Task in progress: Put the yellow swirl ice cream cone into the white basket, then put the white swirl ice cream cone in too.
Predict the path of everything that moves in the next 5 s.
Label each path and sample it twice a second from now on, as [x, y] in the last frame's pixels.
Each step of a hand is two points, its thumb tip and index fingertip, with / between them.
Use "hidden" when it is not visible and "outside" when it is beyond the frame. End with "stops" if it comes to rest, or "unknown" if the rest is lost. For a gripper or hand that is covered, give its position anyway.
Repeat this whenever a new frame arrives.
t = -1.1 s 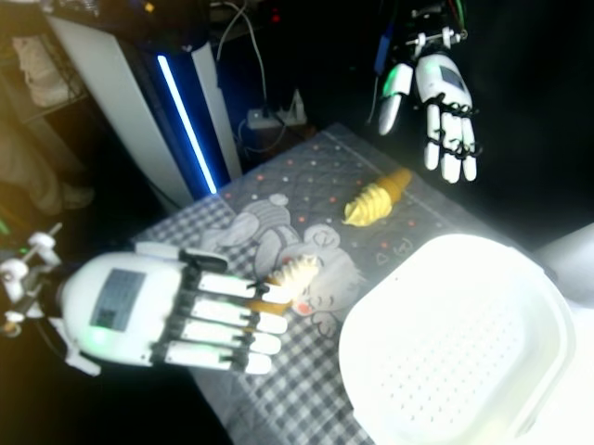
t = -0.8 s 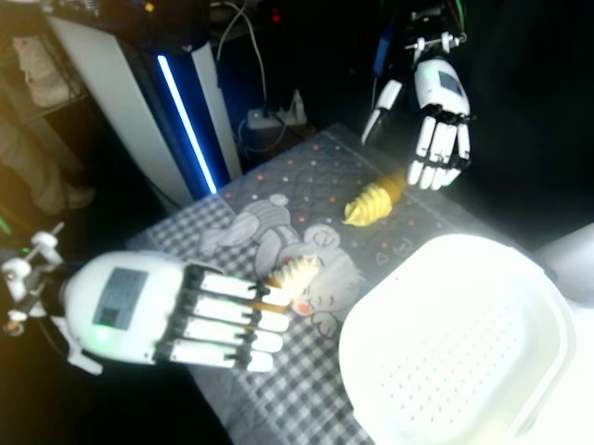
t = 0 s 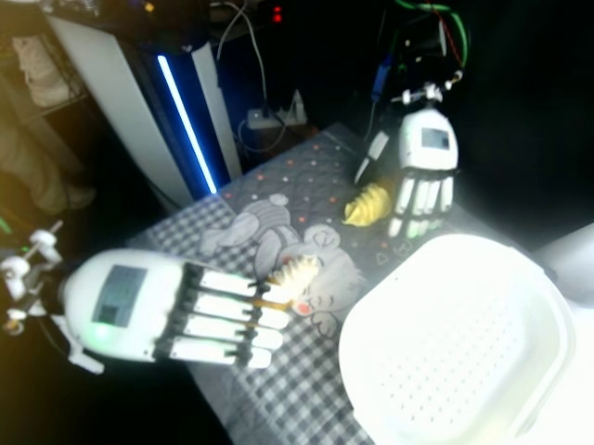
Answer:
yellow swirl ice cream cone: [377, 198] [378, 199] [408, 184] [455, 253] [451, 275] [449, 290] [459, 296] stops
white swirl ice cream cone: [279, 292] [279, 292] [279, 292] [279, 292] [279, 292] [279, 292] [279, 292] [279, 292] [279, 292] [279, 292] [327, 285]
left robot hand: [221, 271]/[289, 297] [222, 272]/[289, 299] [229, 268]/[294, 297] [233, 268]/[298, 298] [239, 263]/[302, 293] [239, 262]/[301, 291] [251, 230]/[315, 241] [264, 242]/[324, 238] [265, 261]/[320, 269] [270, 267]/[309, 287] [318, 263]/[365, 290]
right robot hand: [356, 183]/[392, 235] [362, 189]/[385, 227] [387, 177]/[425, 214] [424, 241]/[477, 282] [424, 261]/[475, 299] [392, 230]/[477, 293] [359, 141]/[449, 159] [338, 120]/[418, 123] [342, 125]/[424, 131] [344, 127]/[426, 135] [344, 128]/[425, 139]

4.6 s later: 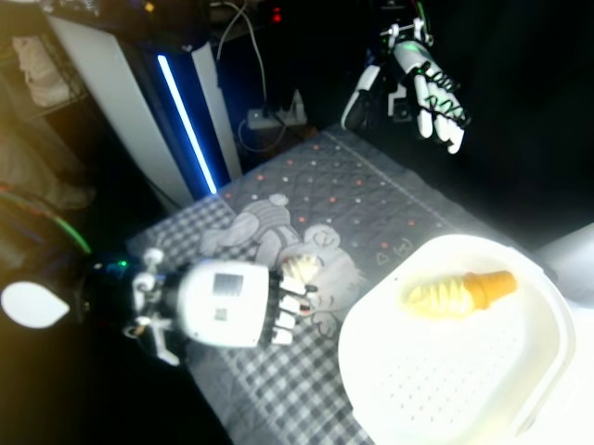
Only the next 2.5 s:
white swirl ice cream cone: [279, 292] [339, 283] [386, 276] hidden [412, 374] [413, 373]
left robot hand: [271, 269]/[307, 290] [329, 261]/[380, 290] [388, 270]/[449, 303] [440, 316]/[504, 336] [418, 249]/[522, 231] [269, 190]/[394, 159]
right robot hand: [344, 128]/[426, 136] [343, 128]/[425, 140] [341, 129]/[423, 144] [337, 132]/[417, 150] [335, 128]/[415, 142] [330, 119]/[412, 122]

